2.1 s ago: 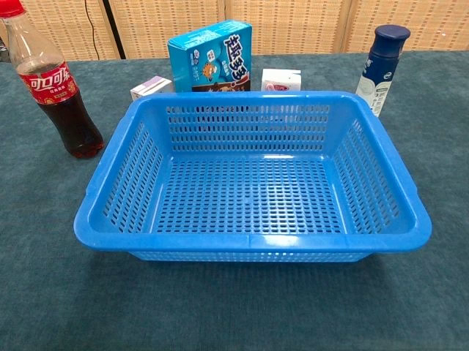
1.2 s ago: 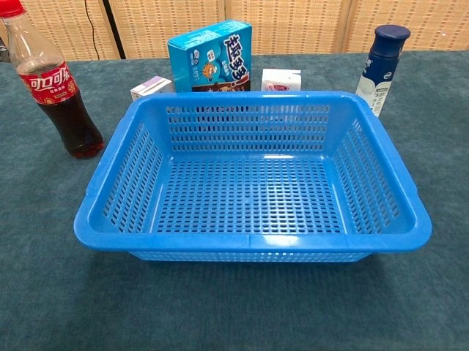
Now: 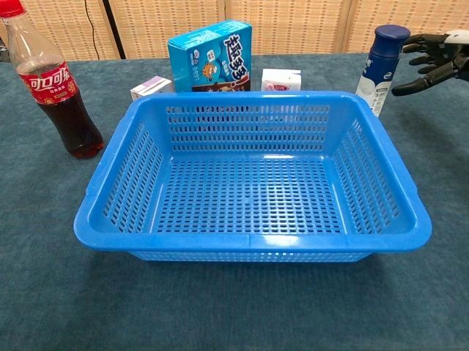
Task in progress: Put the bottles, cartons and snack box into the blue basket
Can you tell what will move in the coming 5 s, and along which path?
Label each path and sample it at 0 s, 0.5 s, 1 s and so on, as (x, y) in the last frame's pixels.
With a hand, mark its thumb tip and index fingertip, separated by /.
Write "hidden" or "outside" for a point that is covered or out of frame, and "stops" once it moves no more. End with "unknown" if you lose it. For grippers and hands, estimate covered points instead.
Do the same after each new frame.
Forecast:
blue and white yogurt bottle: (380, 74) (380, 74) (383, 67) (370, 41) (331, 11) (337, 101) (334, 157) (318, 184) (331, 183) stops
right robot hand: (393, 91)/(399, 42) (367, 99)/(381, 60) (365, 91)/(380, 56) (354, 62)/(368, 30) (322, 23)/(326, 0) (321, 142)/(326, 84) (329, 201)/(306, 145) (341, 219)/(288, 150) (363, 186)/(293, 76) outside outside

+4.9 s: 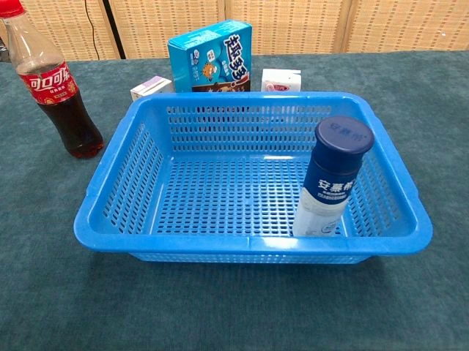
Coca-Cola bottle: (51, 85) (51, 85) (51, 85) (39, 61) (16, 23) (81, 19) (194, 59) (225, 102) (235, 137) (224, 152) (226, 152)
left robot hand: outside outside (54, 110)/(53, 50) (32, 76)/(41, 36) (1, 53)/(15, 15) outside (172, 70)/(202, 22) (207, 121)/(236, 62) (211, 164)/(238, 92) (143, 146)/(173, 43) (35, 60)/(64, 1)

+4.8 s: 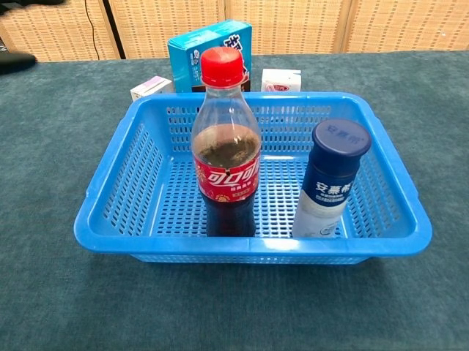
purple juice carton: (156, 103) (156, 103) (156, 103) (156, 103) (151, 101) (143, 93) (112, 61) (89, 52) (144, 119) (171, 161) (182, 182)
left robot hand: (35, 60)/(64, 1) outside (76, 72)/(85, 23) (136, 89)/(143, 47) (145, 90)/(150, 63) (145, 80)/(150, 64) (108, 41)/(118, 31) (81, 27)/(107, 20) (145, 98)/(172, 87) (177, 144)/(200, 118) (177, 161)/(211, 97)

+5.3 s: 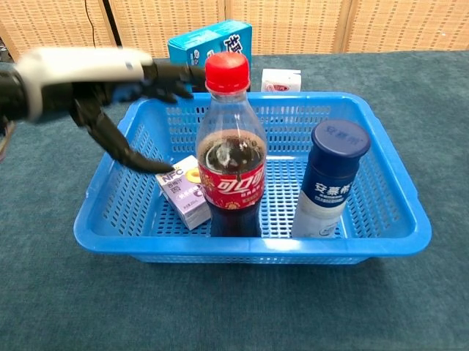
blue cookie box: (213, 74) (213, 74) (213, 74) (213, 74) (205, 66) (208, 21) (213, 5) (215, 59) (259, 115) (301, 139) (309, 143)
left robot hand: (174, 169)/(216, 77) (126, 16)/(147, 0) (190, 18)/(202, 0) (219, 47)/(215, 3) (214, 45)/(208, 8) outside outside (207, 13)/(245, 0) (250, 83)/(295, 38) (195, 19)/(235, 8) outside

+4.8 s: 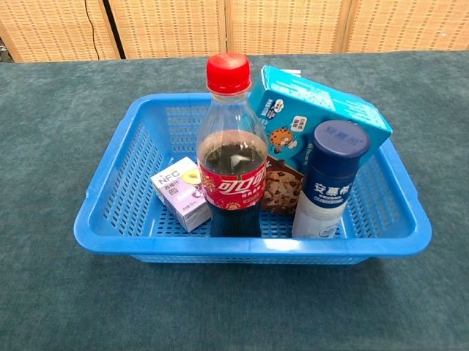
white milk carton: (280, 97) (280, 97) (280, 97) (280, 97) (280, 97) (280, 94) (279, 86) (284, 54) (292, 51) (311, 103) hidden
right robot hand: outside (468, 84)/(438, 22) (370, 83)/(339, 19) (306, 76)/(280, 20) (296, 78)/(267, 28) (294, 83)/(262, 40) (290, 80)/(266, 47) (286, 49)/(273, 20) (288, 52)/(276, 14) (325, 97)/(288, 66) (359, 105)/(301, 37)

